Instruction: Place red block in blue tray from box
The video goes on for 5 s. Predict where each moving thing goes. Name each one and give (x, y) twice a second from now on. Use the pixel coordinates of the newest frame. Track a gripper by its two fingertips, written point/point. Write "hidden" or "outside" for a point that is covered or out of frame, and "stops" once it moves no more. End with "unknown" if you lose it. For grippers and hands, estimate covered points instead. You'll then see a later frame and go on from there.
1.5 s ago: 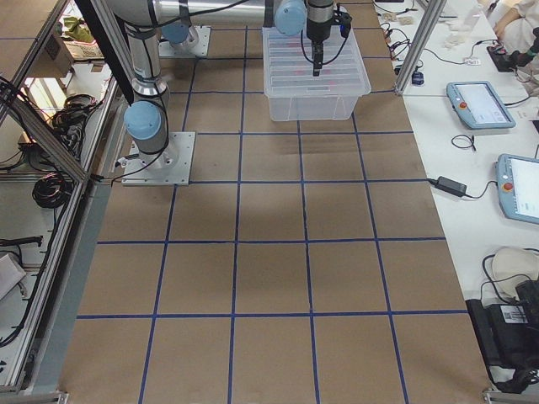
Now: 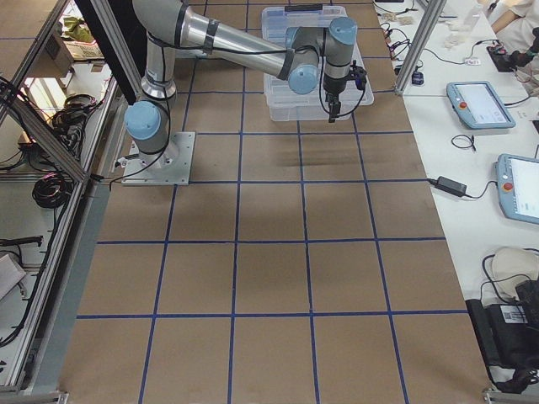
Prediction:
clear plastic box lid: (313, 57) (314, 67) (315, 76) (315, 79) stops
robot's left gripper: outside outside outside (299, 9)/(300, 16) (299, 18)/(299, 24) (299, 26)/(300, 31) (298, 34)/(299, 40) (300, 40)/(300, 45) (300, 43)/(301, 48) stops
robot's right gripper: (328, 104)/(331, 121) (329, 118)/(332, 136) (328, 127)/(330, 146) (328, 130)/(329, 149) (330, 127)/(331, 146) (326, 100)/(329, 119) (309, 68)/(310, 87) (303, 43)/(302, 59) stops

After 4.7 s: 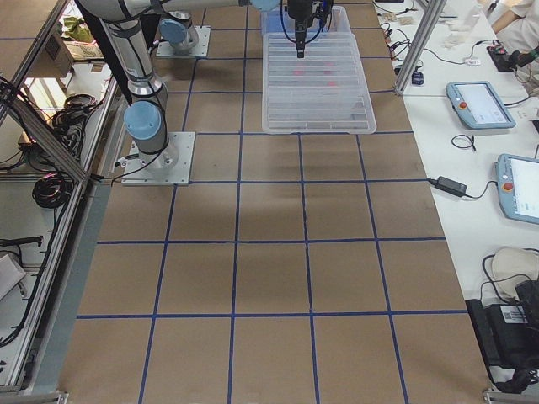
robot's left gripper: (299, 45)/(299, 50) (299, 47)/(299, 49) (302, 41)/(302, 43) (303, 21)/(303, 24) outside outside outside (291, 13)/(291, 15) (292, 17)/(292, 19) (292, 18)/(292, 19) (293, 11)/(292, 17)
robot's right gripper: (301, 41)/(301, 57) (301, 42)/(300, 57) (301, 42)/(300, 57) (301, 42)/(300, 57) (301, 42)/(300, 58) (300, 42)/(300, 58) (300, 42)/(300, 58) (300, 42)/(300, 58) (300, 42)/(299, 58) (301, 44)/(301, 60) (311, 80)/(313, 99)

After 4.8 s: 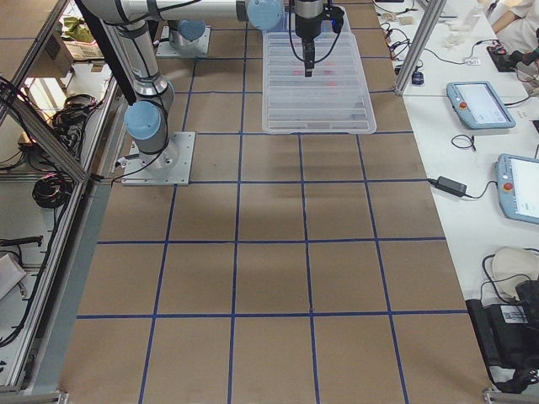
clear plastic box lid: (315, 81) (315, 81) (315, 81) (314, 76) (313, 70) (313, 64) (312, 55) (311, 50) stops
robot's left gripper: (292, 15)/(292, 19) (294, 1)/(294, 8) outside outside outside outside stops
robot's right gripper: (307, 62)/(309, 79) (318, 113)/(322, 132) (320, 137)/(326, 157) (320, 140)/(325, 159) (319, 133)/(323, 153) (318, 119)/(321, 139) (316, 103)/(318, 121) (316, 98)/(319, 115) (316, 75)/(318, 94) (301, 52)/(301, 70) (299, 49)/(298, 67)

